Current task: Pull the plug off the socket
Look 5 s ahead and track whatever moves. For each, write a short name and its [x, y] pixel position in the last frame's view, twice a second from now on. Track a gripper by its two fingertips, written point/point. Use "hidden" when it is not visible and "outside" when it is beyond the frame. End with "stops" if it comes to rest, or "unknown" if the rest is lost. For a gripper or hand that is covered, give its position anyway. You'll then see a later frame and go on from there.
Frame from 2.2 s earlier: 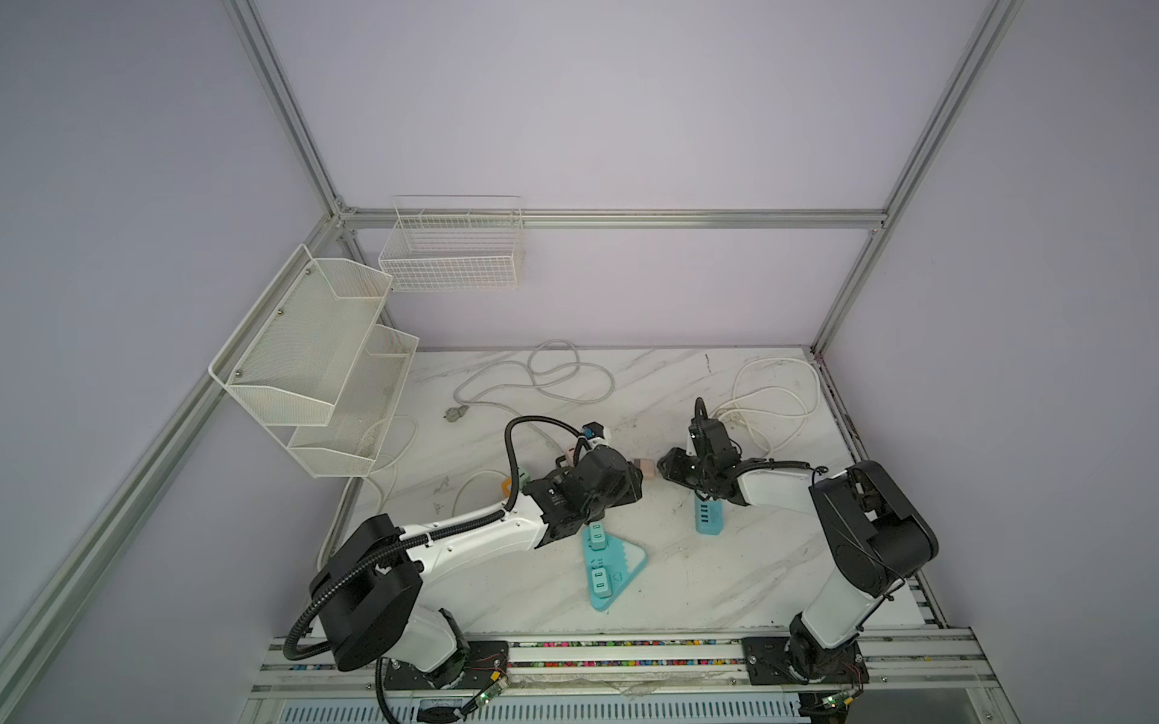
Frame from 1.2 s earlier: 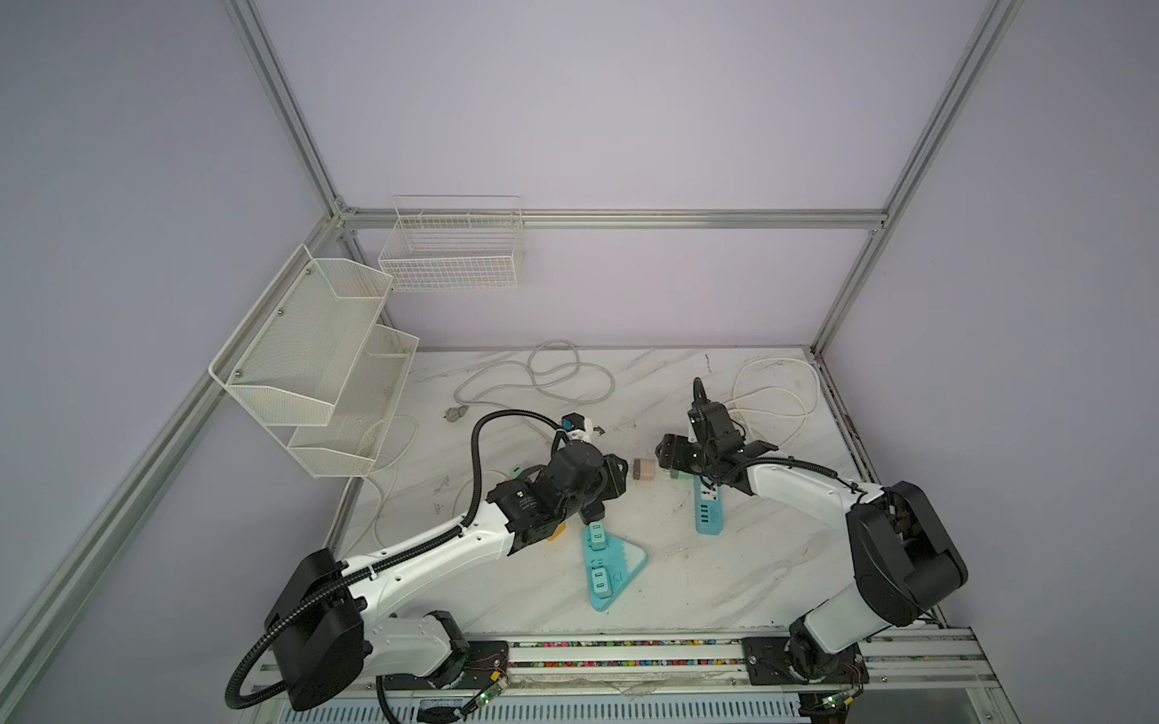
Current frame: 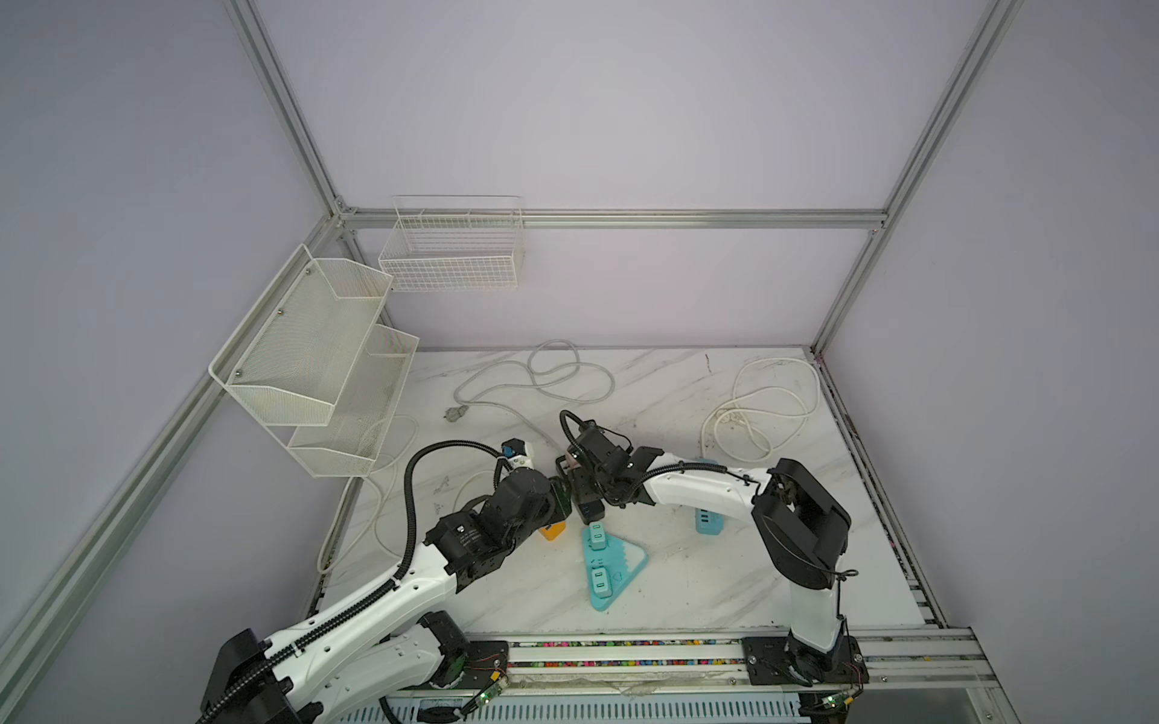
black power strip: [583, 491] [581, 491] [596, 481] [618, 476] stops
pink plug: [570, 458] [569, 460] [583, 451] [608, 445] stops
robot's left gripper: [548, 491]/[570, 484] [550, 492]/[571, 485] [558, 491]/[578, 484] [574, 494]/[593, 487] [585, 492]/[602, 484] [595, 478]/[610, 470] [600, 477]/[614, 470] stops
robot's right gripper: [573, 483]/[602, 475] [578, 484]/[599, 477] [593, 475]/[608, 471] [618, 470]/[632, 468] stops

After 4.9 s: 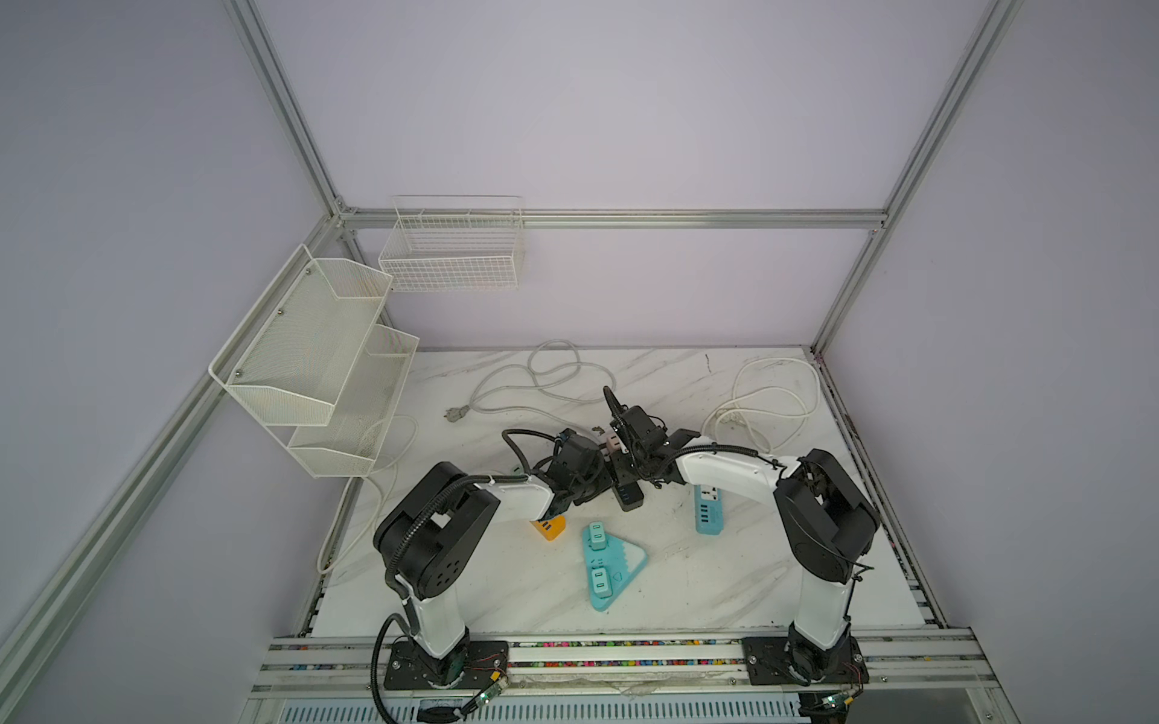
robot's right gripper: [618, 465]/[629, 461] [620, 466]/[631, 462] [620, 467]/[631, 463] [621, 466]/[632, 462] [621, 467]/[632, 463] [618, 457]/[628, 453] [631, 438]/[643, 435] [656, 439]/[666, 440] [662, 431]/[671, 434] stops

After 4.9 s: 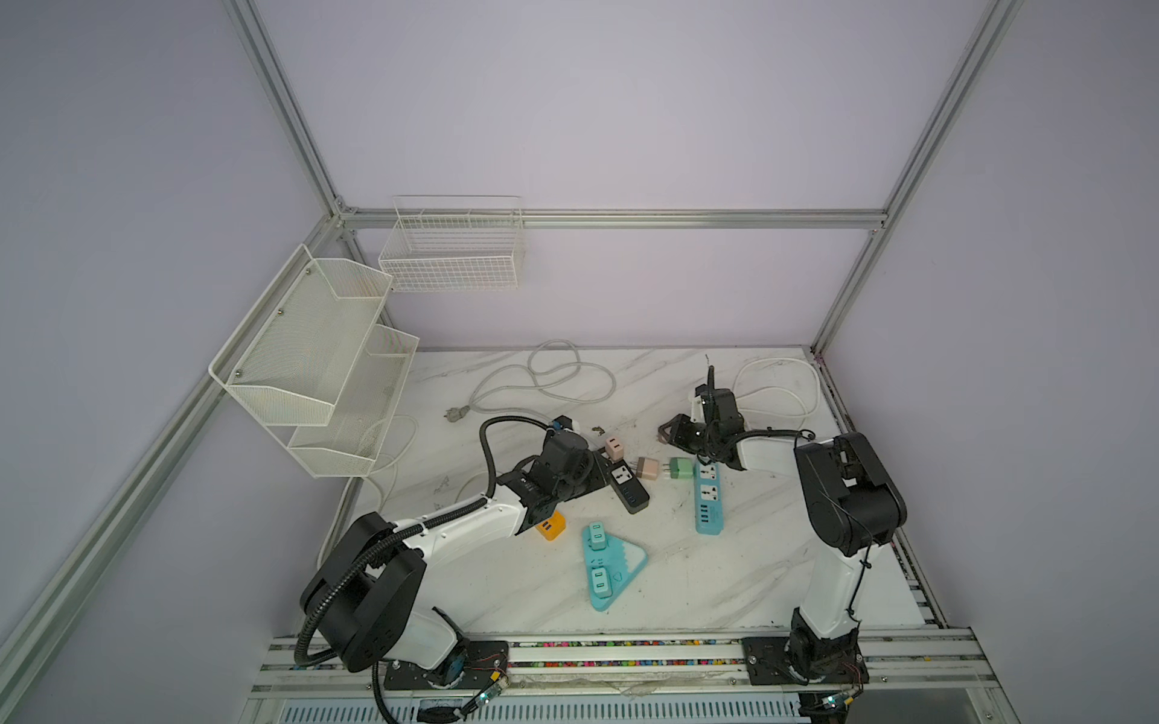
robot's right gripper: [661, 429]/[669, 433] [663, 433]/[676, 438] [666, 423]/[688, 429] [619, 433]/[645, 429] [600, 447]/[625, 437] [606, 456]/[623, 447] [607, 457]/[616, 451] [607, 469]/[617, 462] stops

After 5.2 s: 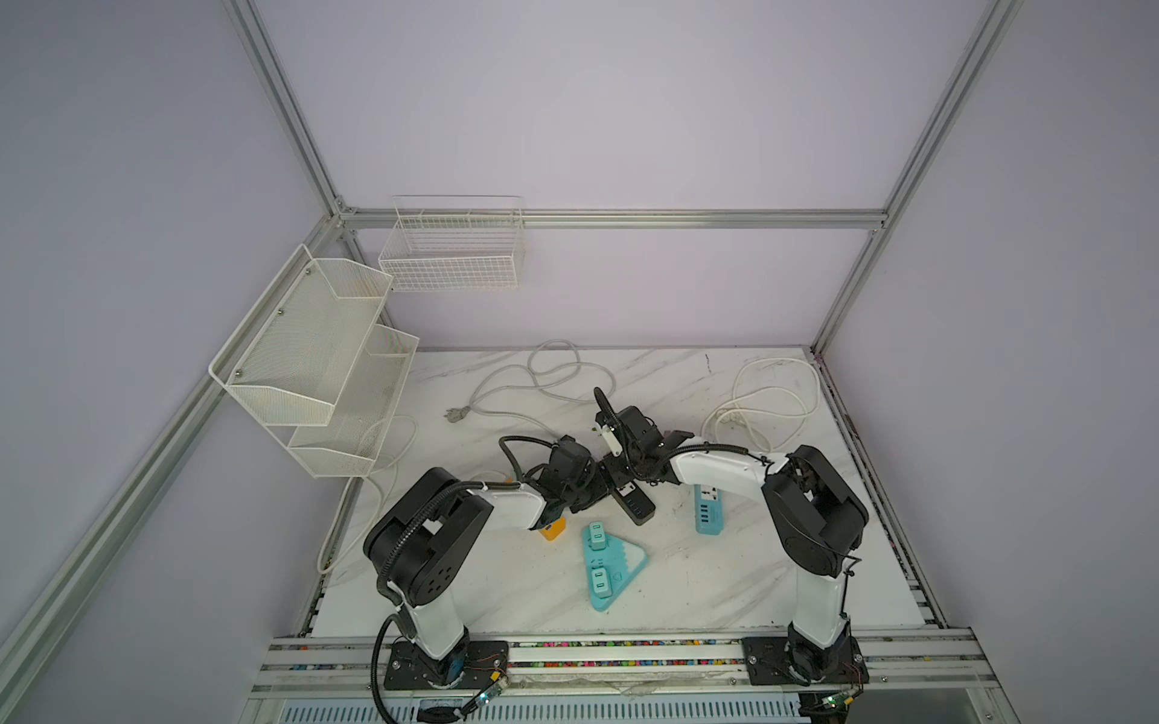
robot's left gripper: [608, 487]/[616, 481] [608, 487]/[616, 482] [608, 487]/[616, 482] [606, 486]/[616, 481] [599, 465]/[612, 459] [585, 464]/[602, 456] [580, 472]/[600, 464] [579, 472]/[600, 464] [579, 472]/[601, 464] [575, 478]/[596, 469] [556, 500]/[579, 492]
robot's right gripper: [606, 468]/[615, 462] [606, 467]/[616, 461] [607, 446]/[617, 440] [629, 435]/[639, 432] [641, 428]/[650, 429] [637, 430]/[646, 432] [631, 427]/[639, 430] [628, 426]/[636, 429] [628, 424]/[643, 429] [638, 421]/[661, 425] [613, 450]/[642, 449]

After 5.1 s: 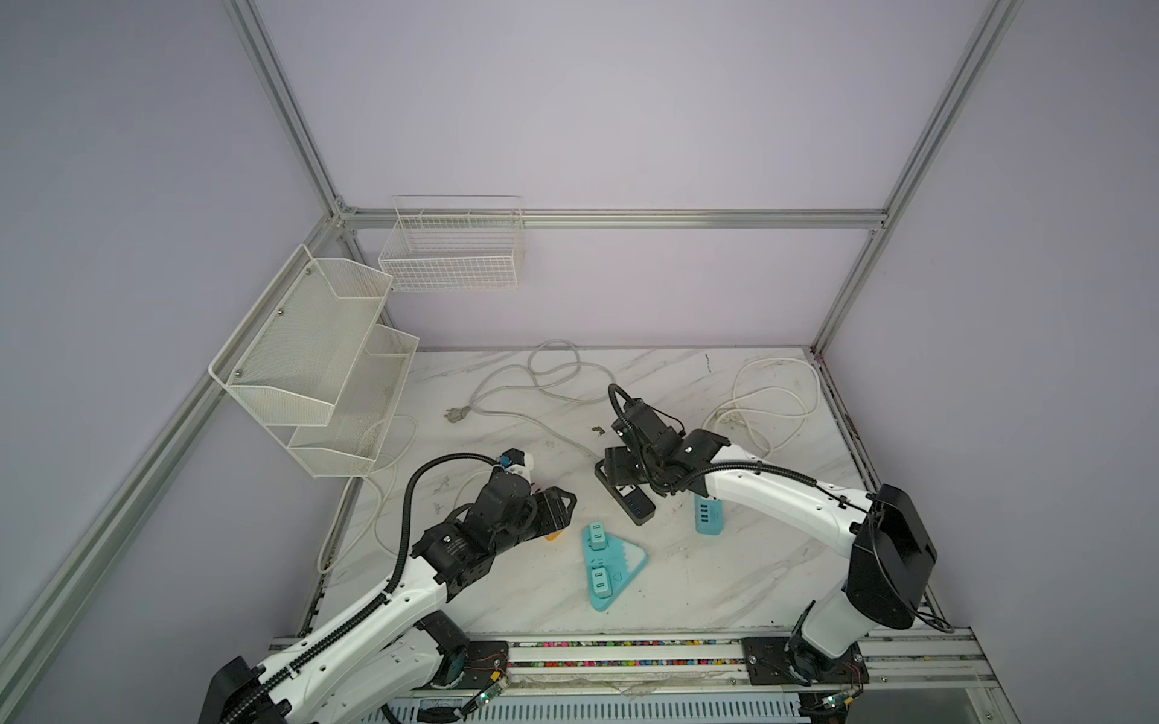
teal triangular socket: [610, 567] [610, 567] [608, 564] [605, 554] [602, 540] [601, 534] stops
teal plug: [599, 581] [599, 581] [599, 578] [599, 567] [598, 552] [598, 545] hidden hidden hidden hidden hidden
robot's left gripper: [553, 506]/[576, 498] [541, 529]/[563, 521] [533, 537]/[554, 527] [530, 544]/[552, 533] [542, 549]/[561, 538] [562, 541]/[578, 531] [574, 540]/[587, 531] [580, 539]/[592, 531] [583, 539]/[592, 533] [584, 542]/[592, 536] [591, 547]/[598, 542]
robot's right gripper: [606, 465]/[637, 462] [576, 538]/[610, 531] [584, 545]/[605, 540] [574, 518]/[587, 512] [574, 513]/[594, 501] [579, 543]/[604, 530] [585, 552]/[608, 541] [590, 555]/[609, 546] [600, 554]/[612, 547] [602, 555]/[614, 547] [609, 554]/[621, 546]

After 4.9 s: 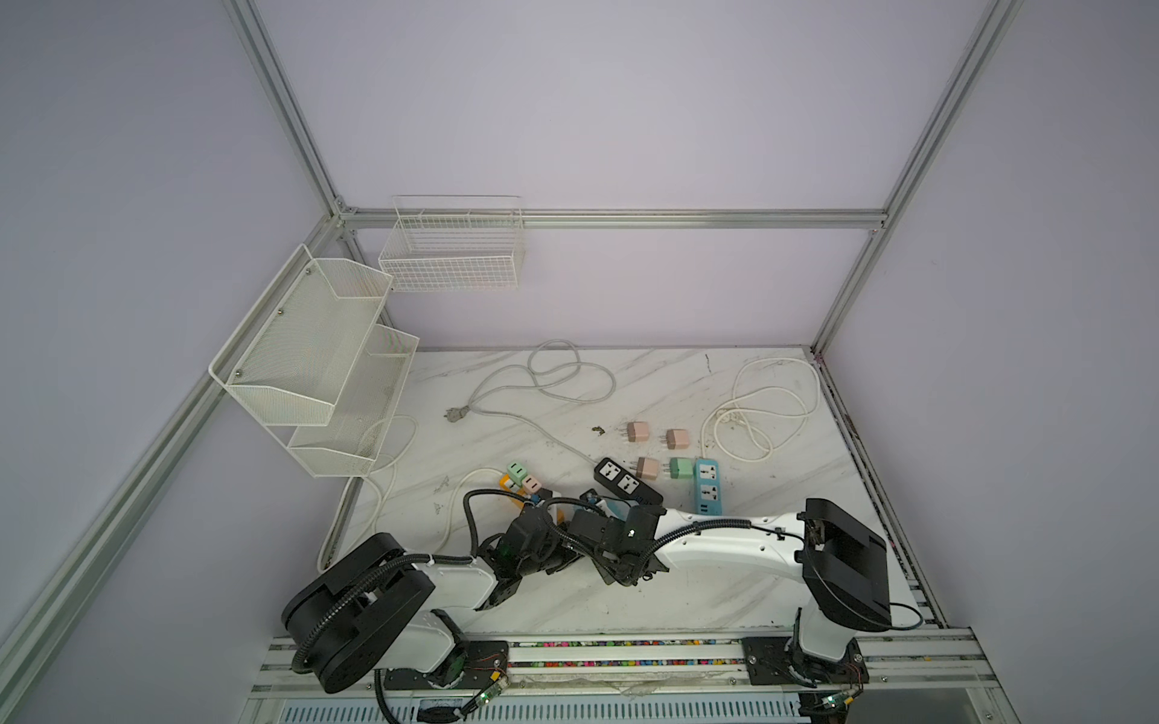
robot's right gripper: [610, 553]/[621, 546] [613, 553]/[624, 545] [615, 552]/[626, 544] [614, 554]/[624, 545] [615, 553]/[625, 544] [615, 553]/[625, 544] [608, 555]/[619, 547] [608, 556]/[619, 547] [608, 556]/[619, 548] [608, 556]/[618, 547] [604, 523]/[616, 516]

